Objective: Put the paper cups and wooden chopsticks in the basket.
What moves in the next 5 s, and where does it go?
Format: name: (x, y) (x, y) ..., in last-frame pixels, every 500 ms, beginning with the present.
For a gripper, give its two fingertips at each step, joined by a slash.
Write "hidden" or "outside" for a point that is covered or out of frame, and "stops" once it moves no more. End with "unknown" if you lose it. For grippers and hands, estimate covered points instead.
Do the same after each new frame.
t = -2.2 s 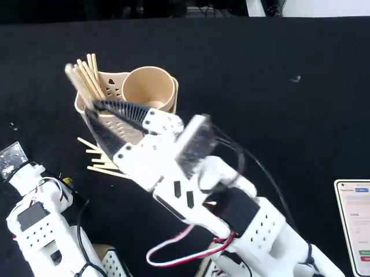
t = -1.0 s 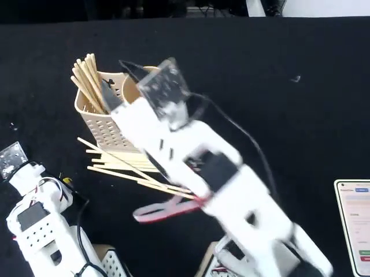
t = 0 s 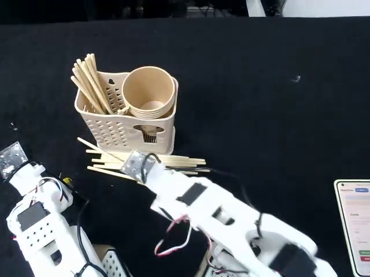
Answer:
wooden chopstick: (123, 163) (125, 164) (112, 157) (94, 147) (58, 68) (53, 40) (71, 40) (83, 77) (97, 99) (99, 104) (99, 104)
wooden chopstick: (188, 196) (187, 199) (177, 193) (165, 185) (116, 121) (86, 74) (92, 68) (98, 87) (108, 105) (110, 109) (110, 109)
wooden chopstick: (139, 179) (135, 181) (126, 181) (117, 179) (117, 180) (117, 180) (117, 180) (117, 180) (117, 180) (117, 180) (119, 182)
right gripper: (164, 200)/(176, 180) (166, 197)/(171, 188) (149, 183)/(153, 177) (127, 167)/(132, 160) (82, 92)/(90, 84) (55, 48)/(61, 42) (73, 50)/(81, 45) (86, 72)/(105, 56) (113, 149)/(130, 131) (147, 196)/(159, 176) (157, 202)/(166, 186)

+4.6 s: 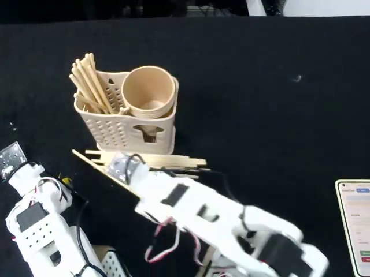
wooden chopstick: (117, 180) (119, 183) (122, 186) (126, 188) (132, 185) (132, 185) (108, 143) (84, 100) (67, 68) (80, 81) (93, 94)
wooden chopstick: (157, 167) (158, 176) (158, 185) (159, 192) (160, 193) (160, 193) (139, 159) (118, 126) (102, 100) (103, 102) (104, 104)
wooden chopstick: (146, 171) (146, 178) (147, 185) (151, 193) (169, 206) stops
right gripper: (152, 203)/(164, 182) (158, 202)/(167, 187) (164, 201)/(169, 191) (169, 201)/(173, 194) (169, 208)/(178, 192) (160, 199)/(166, 186) (138, 167)/(145, 155) (116, 135)/(124, 124) (105, 109)/(115, 98) (139, 104)/(153, 94) (173, 99)/(192, 90)

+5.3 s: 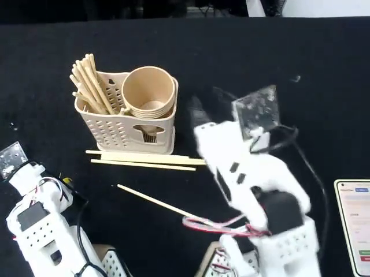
wooden chopstick: (143, 165) (143, 165) (143, 166) (143, 166) (142, 173) (142, 178) (141, 181) (141, 181) (140, 182) (139, 188) (137, 193)
wooden chopstick: (138, 155) (137, 155) (137, 156) (137, 156) (137, 162) (141, 167) (144, 168) stops
wooden chopstick: (153, 158) (153, 159) (153, 160) (153, 161) (153, 169) (156, 175) (158, 179) (158, 179) (157, 181) (156, 184) (156, 184)
wooden chopstick: (153, 160) (153, 162) (153, 163) (153, 164) (152, 171) (151, 177) (151, 180) (151, 180) (150, 182) (148, 187) (145, 192)
right gripper: (193, 96)/(215, 88) (190, 121)/(212, 111) (188, 145)/(208, 135) (185, 170)/(205, 158) (185, 179)/(200, 169) (187, 188)/(200, 179) (184, 198)/(198, 183) (179, 205)/(191, 188) (182, 205)/(191, 192) (181, 207)/(185, 200) (172, 210)/(176, 203)

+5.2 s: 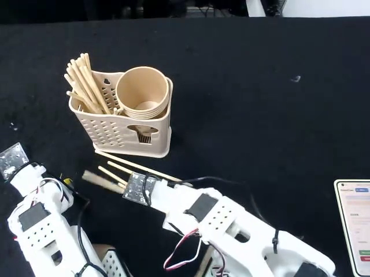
wooden chopstick: (136, 196) (158, 185) (170, 188) (180, 190) (180, 190) (183, 189) (187, 188) (192, 188) (198, 192) stops
wooden chopstick: (144, 168) (144, 168) (144, 168) (144, 168) (144, 168) (143, 165) (141, 161) (144, 165) (153, 181) (155, 185) (155, 185)
wooden chopstick: (156, 184) (157, 184) (158, 181) (159, 178) (159, 178) (160, 178) (162, 177) (163, 189) (163, 221) (164, 227) (164, 227)
right gripper: (169, 211)/(173, 204) (186, 198)/(191, 192) (184, 200)/(193, 188) (182, 200)/(194, 183) (181, 193)/(189, 181) (176, 188)/(182, 178) (171, 183)/(176, 175) (175, 184)/(180, 177) (190, 196)/(199, 185) (188, 197)/(200, 182) (188, 194)/(198, 181)

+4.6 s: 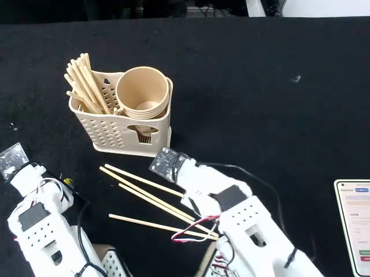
wooden chopstick: (198, 193) (197, 193) (197, 194) (197, 193) (198, 193) (198, 193) (199, 193) (200, 194) (201, 194) (203, 195) (223, 185)
right gripper: (186, 197)/(199, 181) (188, 193)/(197, 181) (189, 193)/(195, 184) (183, 195)/(192, 182) (184, 195)/(193, 182) (187, 193)/(194, 184) (190, 192)/(195, 185) (189, 193)/(196, 184) (189, 194)/(197, 183) (190, 192)/(195, 185) (200, 168)/(205, 164)

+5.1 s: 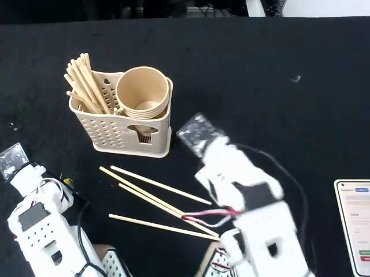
wooden chopstick: (169, 210) (169, 210) (169, 210) (169, 210) (169, 210) (169, 210) (169, 210) (166, 210) (162, 205) (110, 143) (70, 96)
wooden chopstick: (228, 182) (202, 141) (166, 127) (129, 113) (100, 103) (101, 111) stops
wooden chopstick: (161, 185) (161, 185) (161, 185) (161, 185) (161, 185) (161, 185) (161, 185) (155, 199) (150, 193) (99, 127) (60, 79)
wooden chopstick: (147, 193) (147, 193) (147, 193) (147, 193) (147, 193) (147, 193) (147, 193) (142, 194) (136, 186) (77, 108) (44, 55)
right gripper: (202, 162)/(208, 158) (193, 117)/(202, 112) (149, 100)/(163, 90) (106, 84)/(123, 68) (82, 91)/(103, 70) (142, 188)/(157, 167) (160, 228)/(168, 204) (158, 208)/(164, 200) (146, 198)/(151, 190) (97, 139)/(107, 130) (53, 88)/(64, 77)

